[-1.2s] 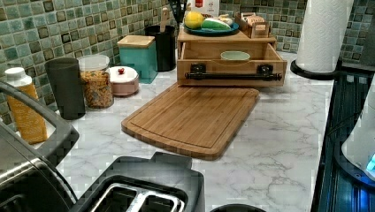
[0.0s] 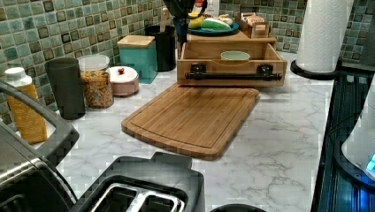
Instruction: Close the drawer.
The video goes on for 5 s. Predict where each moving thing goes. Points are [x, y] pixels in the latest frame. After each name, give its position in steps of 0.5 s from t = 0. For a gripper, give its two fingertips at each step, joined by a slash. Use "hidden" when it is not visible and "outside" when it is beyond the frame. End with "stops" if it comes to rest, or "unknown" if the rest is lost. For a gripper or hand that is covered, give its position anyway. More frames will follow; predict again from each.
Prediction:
wooden drawer with black handle: [230, 63] [230, 63] [230, 63] [230, 63] [231, 63] [230, 61] [229, 58] [227, 55] [226, 52] [225, 49] [224, 49]
black robot gripper: [182, 43]/[184, 42] [185, 55]/[187, 54] [183, 71]/[185, 70] [204, 85]/[205, 83] [223, 88]/[223, 86] [226, 85]/[226, 83] [224, 81]/[225, 78] [224, 75]/[224, 73] [222, 70]/[223, 68] [221, 65]/[221, 63] [220, 64]/[221, 62]

